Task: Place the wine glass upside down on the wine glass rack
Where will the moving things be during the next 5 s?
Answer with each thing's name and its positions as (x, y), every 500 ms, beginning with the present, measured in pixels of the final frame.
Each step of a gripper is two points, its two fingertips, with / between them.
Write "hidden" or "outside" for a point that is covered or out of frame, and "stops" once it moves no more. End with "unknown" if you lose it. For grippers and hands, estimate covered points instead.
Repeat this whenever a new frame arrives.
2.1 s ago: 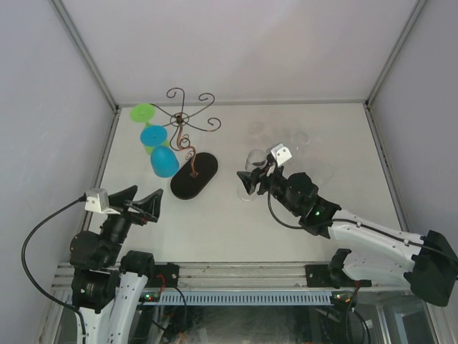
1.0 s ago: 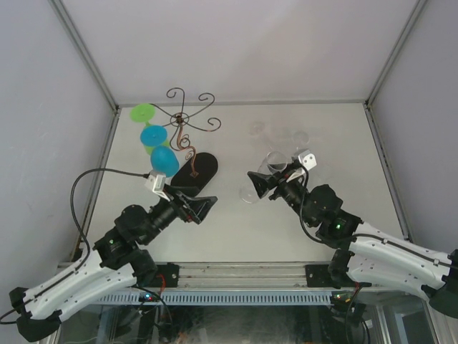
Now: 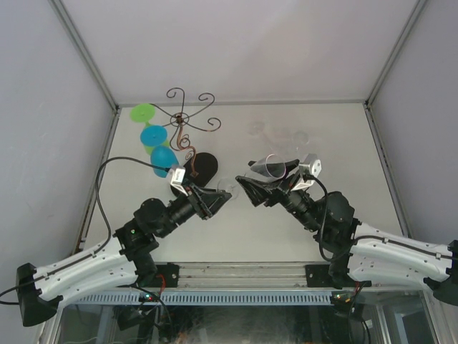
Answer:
clear champagne flute: (260, 171) (248, 176) (235, 181) (221, 186) (214, 194) (220, 206) (226, 214) (228, 218) stops
robot's left gripper: (225, 191)/(229, 193) (223, 188)/(223, 188) (208, 192)/(208, 192) (182, 189)/(182, 189) (170, 189)/(170, 189) (179, 191)/(179, 191) (188, 193)/(188, 193) (193, 196)/(193, 196) stops
robot's right gripper: (237, 176)/(248, 163) (235, 183)/(249, 165) (245, 193)/(265, 169) (262, 194)/(285, 172) (264, 190)/(286, 173) (244, 202)/(258, 187) (226, 204)/(234, 194) (212, 210)/(216, 202) (210, 211)/(213, 205) (209, 211)/(210, 208) (208, 210)/(209, 208)

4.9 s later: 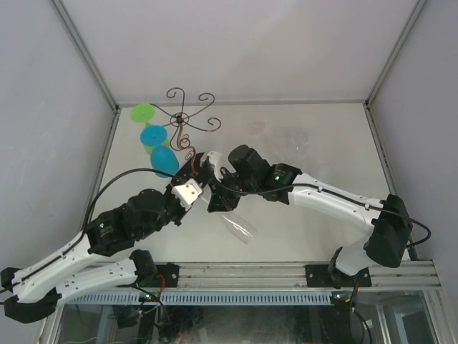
clear champagne flute: (230, 220) (225, 214) (235, 207) (238, 197) (229, 183) (213, 171) (204, 158) (197, 155) (193, 155) (190, 161) (188, 164)
robot's left gripper: (193, 197)/(194, 198) (183, 188)/(191, 196) (173, 184)/(188, 195) (163, 184)/(185, 194) (141, 189)/(163, 192) (135, 195)/(156, 196) (138, 195)/(158, 196) stops
robot's right gripper: (209, 210)/(209, 208) (210, 205)/(211, 204) (224, 198)/(226, 197) (229, 189)/(230, 187) (221, 175)/(223, 173) (204, 162)/(205, 161) (195, 150)/(197, 148) (188, 148)/(189, 146) (184, 149)/(185, 147) (179, 156)/(180, 154) (178, 159)/(179, 157)

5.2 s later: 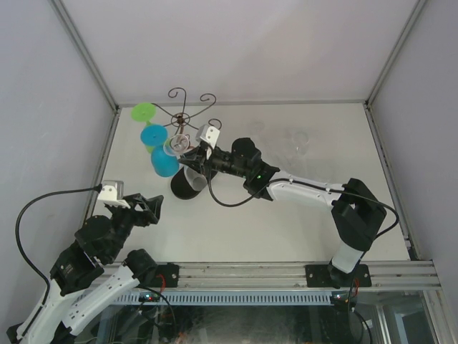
robot's right gripper: (178, 159)/(179, 157) (182, 157)/(183, 155) (185, 153)/(187, 151) (184, 158)/(190, 150) (196, 172)/(204, 159) (223, 181)/(236, 167) (258, 180)/(279, 169) (296, 167)/(327, 164) (311, 168)/(341, 172) (307, 180)/(333, 186) (303, 181)/(326, 189)

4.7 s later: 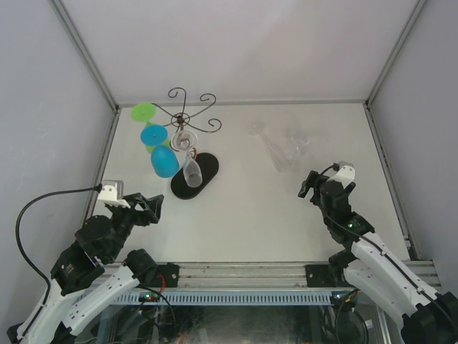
ribbed clear champagne flute: (319, 178) (319, 178) (319, 178) (322, 174) (326, 169) (316, 166) (291, 163) (269, 162) (257, 166) (251, 173) (242, 184)
robot's left gripper: (140, 193)/(161, 195) (140, 193)/(161, 195) (140, 193)/(161, 195) (140, 193)/(161, 195) (139, 194)/(160, 195) (131, 194)/(151, 197) (142, 184)/(160, 189) (174, 175)/(188, 182) (202, 172)/(214, 179) (214, 173)/(215, 173) (205, 170)/(205, 170)
robot's right gripper: (304, 183)/(329, 190) (303, 176)/(326, 184) (305, 178)/(323, 185) (310, 181)/(318, 184) (311, 176)/(319, 179) (302, 169)/(310, 170) (262, 167)/(270, 164) (241, 161)/(248, 155) (226, 169)/(234, 161) (220, 174)/(227, 166) (217, 184)/(229, 167)

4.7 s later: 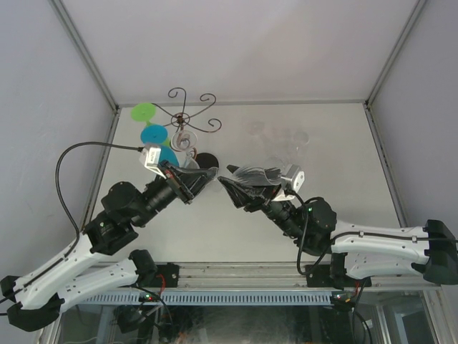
ribbed clear champagne flute: (249, 176) (235, 192) (225, 198) (215, 200) (216, 212) (228, 224) (232, 224) (235, 216) (243, 204) (250, 192) (258, 181)
robot's left gripper: (213, 172)/(213, 172) (198, 171)/(198, 171) (188, 173)/(188, 173) (172, 173)/(172, 173) (186, 181)/(186, 181) (212, 186)/(212, 186) (215, 186)/(215, 186) (211, 180)/(216, 187) (191, 164)/(206, 179) (175, 156)/(191, 165) (146, 150)/(162, 154)
robot's right gripper: (220, 176)/(227, 167) (217, 189)/(233, 169) (236, 204)/(251, 182) (271, 207)/(285, 190) (249, 198)/(262, 183) (224, 212)/(232, 201) (217, 205)/(222, 200) (217, 202)/(217, 201) (240, 188)/(241, 187) (245, 175)/(246, 174) (251, 168)/(252, 168)

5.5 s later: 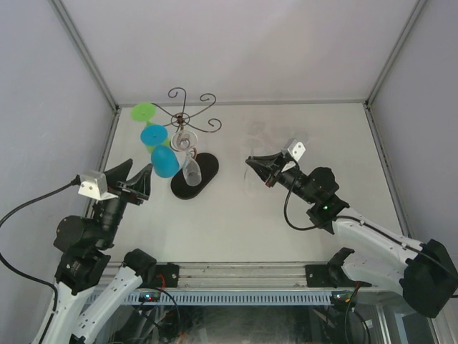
ribbed clear champagne flute: (252, 174) (241, 163) (230, 151) (219, 140) (218, 142) (216, 147) (218, 149) (220, 148) (220, 148) (222, 148) (223, 143)
robot's left gripper: (132, 159)/(150, 163) (129, 160)/(146, 162) (126, 177)/(142, 179) (128, 190)/(143, 191) stops
robot's right gripper: (248, 158)/(249, 157) (239, 131)/(239, 130) (222, 123)/(223, 123) (214, 126)/(214, 125) (207, 129)/(208, 128) (204, 135)/(205, 134) (207, 139)/(207, 138) (211, 136)/(211, 135) (212, 134)/(212, 133) (215, 135)/(216, 135) (215, 129)/(216, 128)

